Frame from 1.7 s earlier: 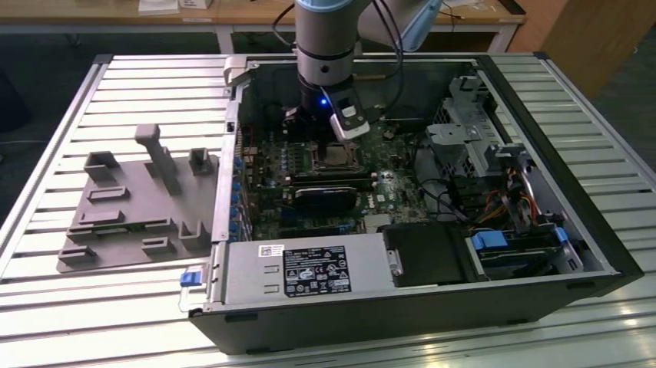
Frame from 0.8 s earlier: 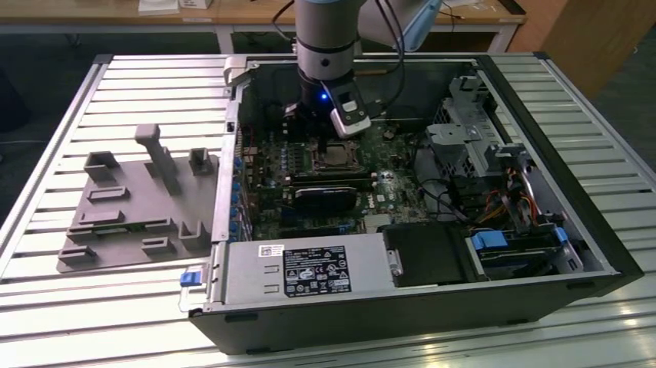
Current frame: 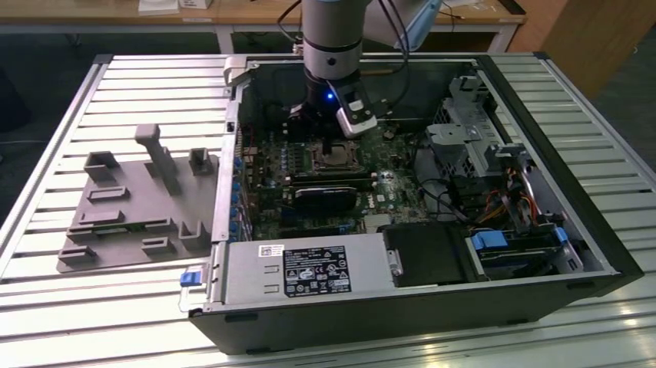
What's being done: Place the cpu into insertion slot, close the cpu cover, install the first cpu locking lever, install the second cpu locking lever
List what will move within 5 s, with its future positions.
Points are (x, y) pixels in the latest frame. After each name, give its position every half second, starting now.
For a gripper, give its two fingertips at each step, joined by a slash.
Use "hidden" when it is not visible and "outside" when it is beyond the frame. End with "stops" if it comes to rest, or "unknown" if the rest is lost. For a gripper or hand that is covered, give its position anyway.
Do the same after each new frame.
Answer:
gripper: (327, 155)/(327, 155) (331, 156)/(331, 156) (331, 158)/(331, 158) (334, 157)/(334, 157) (334, 155)/(334, 155) (335, 151)/(334, 151) (335, 147)/(335, 147) stops

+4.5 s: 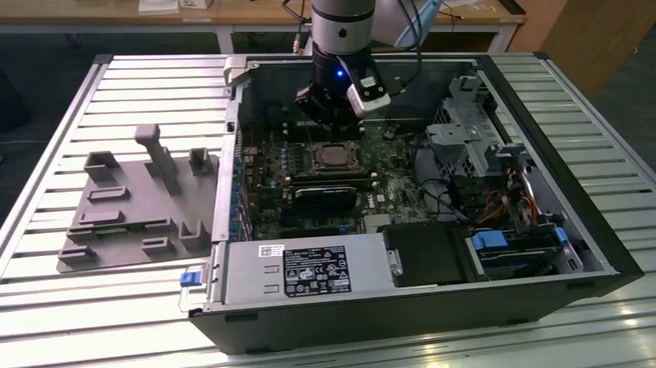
gripper: (335, 145)/(335, 145) (335, 144)/(335, 144) (330, 145)/(330, 145) (322, 145)/(322, 145) (313, 146)/(313, 146) (306, 145)/(305, 145) (302, 141)/(302, 141) (299, 135)/(299, 135) (296, 128)/(296, 128) stops

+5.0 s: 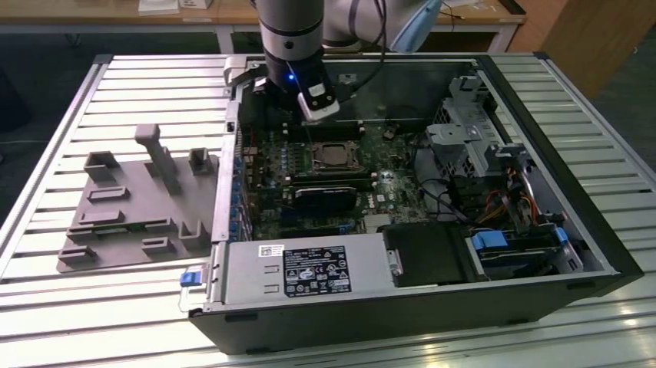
metal cpu locking lever: (309, 134) (316, 134) (323, 135) (329, 135) stops
gripper: (298, 127)/(298, 127) (304, 126)/(304, 126) (311, 126)/(311, 126) (316, 126)/(316, 126) (317, 126)/(316, 126) (322, 126)/(322, 126) (327, 127)/(326, 127) (329, 129)/(329, 129) (330, 131)/(330, 131) stops

